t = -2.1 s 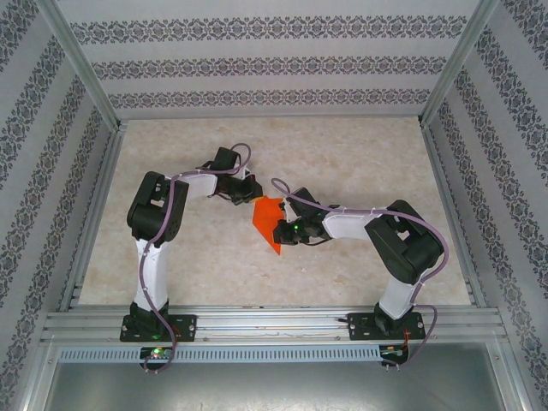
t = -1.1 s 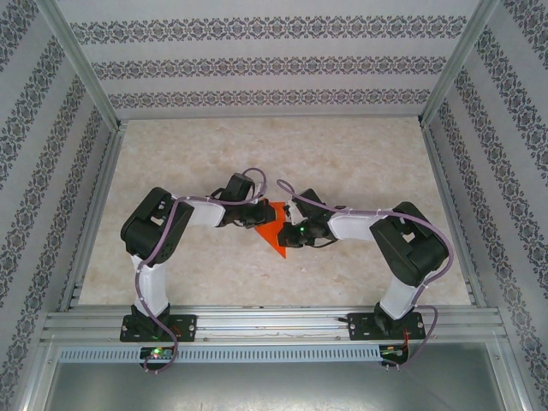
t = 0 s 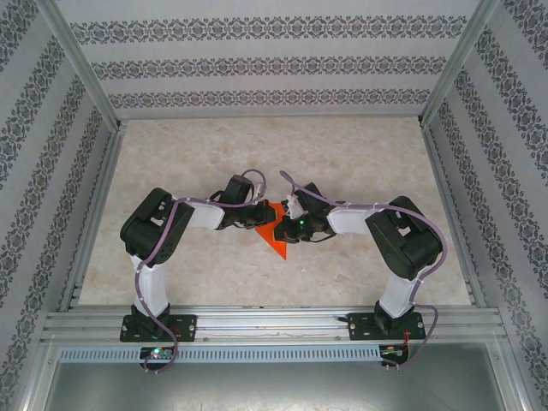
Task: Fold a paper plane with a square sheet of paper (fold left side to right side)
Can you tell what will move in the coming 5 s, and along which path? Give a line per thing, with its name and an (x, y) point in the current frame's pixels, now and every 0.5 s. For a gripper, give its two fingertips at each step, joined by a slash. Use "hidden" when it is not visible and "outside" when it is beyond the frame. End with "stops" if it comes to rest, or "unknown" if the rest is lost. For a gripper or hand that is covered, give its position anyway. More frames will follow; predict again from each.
robot's left gripper: (276, 219)/(276, 219) (276, 219)/(276, 218) (275, 219)/(276, 218) (276, 219)/(276, 218) (276, 219)/(276, 218) (276, 219)/(276, 218) (276, 219)/(276, 219) (275, 217)/(277, 216) (255, 195)/(265, 194) (227, 207)/(240, 204) (217, 201)/(236, 197)
robot's right gripper: (274, 239)/(274, 239) (276, 242)/(276, 242) (280, 248)/(280, 248) (281, 251)/(281, 251) (282, 253)/(282, 253) (279, 254)/(279, 254) (282, 257)/(282, 257) (289, 259)/(293, 260) (287, 233)/(298, 234) (275, 219)/(283, 220) (279, 211)/(279, 211)

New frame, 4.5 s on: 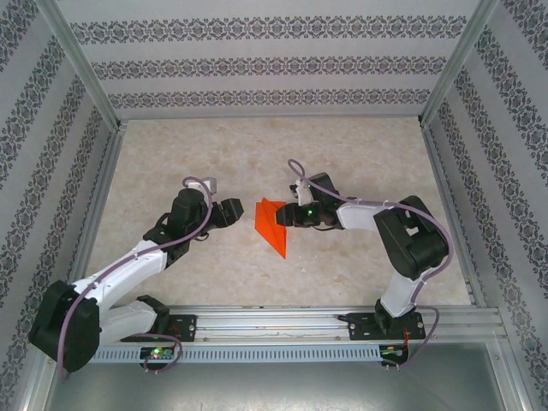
orange folded paper: (273, 223) (274, 221) (280, 176) (277, 175) (274, 175) (273, 174) (274, 172) (275, 170) (276, 169) (277, 168) (278, 173)
robot's left gripper: (228, 207)/(241, 204) (217, 202)/(236, 198) (241, 159)/(251, 165) (267, 159)/(271, 166) (271, 162)/(274, 167) (271, 164)/(273, 166) (271, 162)/(271, 163) (271, 162)/(271, 162) (271, 161)/(271, 161) (272, 160)/(272, 161) (264, 158)/(269, 161)
robot's right gripper: (275, 220)/(284, 220) (279, 214)/(279, 214) (290, 176)/(290, 176) (293, 170)/(293, 170) (286, 174)/(286, 174) (283, 176)/(283, 175) (291, 173)/(293, 169) (298, 198)/(306, 192) (278, 199)/(284, 194) (282, 189)/(285, 186) (285, 189)/(285, 189)

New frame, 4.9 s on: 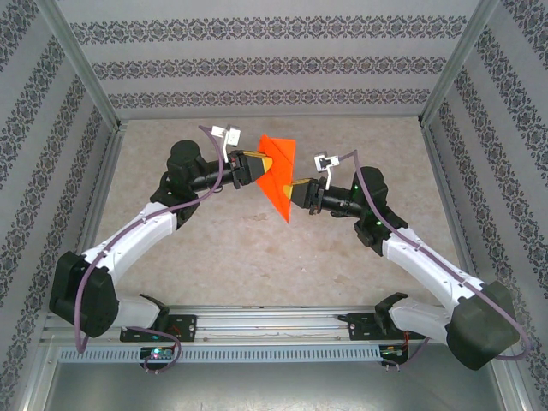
orange folded paper: (277, 170) (285, 184) (291, 195) (292, 203) (292, 208) (292, 213) (292, 213) (292, 212) (284, 219) (282, 230) (282, 236)
robot's left gripper: (269, 158)/(272, 161) (233, 154)/(245, 159) (199, 190)/(214, 191) (188, 215)/(204, 213) (188, 215)/(204, 212) (213, 220)/(229, 216) (261, 214)/(273, 209) (278, 209)/(285, 206) (278, 212)/(278, 212) (274, 224)/(274, 224) (274, 229)/(274, 229)
robot's right gripper: (283, 188)/(284, 187) (286, 196)/(286, 196) (297, 201)/(297, 201) (296, 210)/(296, 209) (286, 227)/(295, 221) (293, 216)/(317, 209) (325, 209)/(350, 216) (340, 208)/(359, 219) (330, 214)/(347, 222) (300, 228)/(312, 227) (291, 224)/(295, 222)

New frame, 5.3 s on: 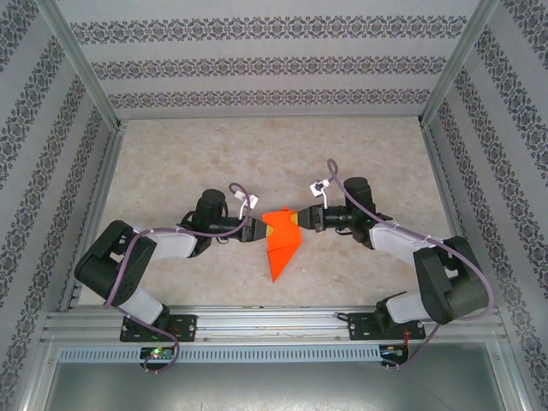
robot's left gripper: (273, 231)/(273, 231) (253, 223)/(263, 226) (262, 246)/(274, 256) (282, 253)/(296, 266) (279, 251)/(291, 264) (277, 251)/(287, 262) (278, 254)/(282, 259) (279, 256)/(279, 256) (281, 256)/(281, 257) (283, 254)/(284, 254) (285, 248)/(285, 248)
robot's right gripper: (291, 218)/(292, 217) (294, 219)/(294, 219) (299, 219)/(299, 219) (301, 218)/(301, 218) (301, 219)/(301, 219) (300, 219)/(300, 219) (300, 220)/(300, 220) (305, 217)/(309, 220) (330, 216)/(339, 220) (325, 222)/(333, 226) (305, 227)/(313, 230)

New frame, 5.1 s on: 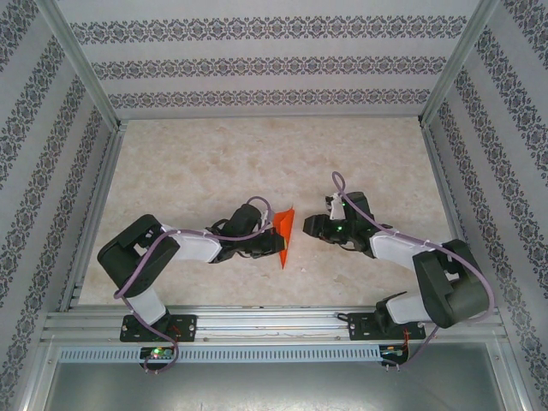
robot's right gripper: (302, 227)/(310, 230) (293, 227)/(300, 231) (289, 226)/(296, 230) stops

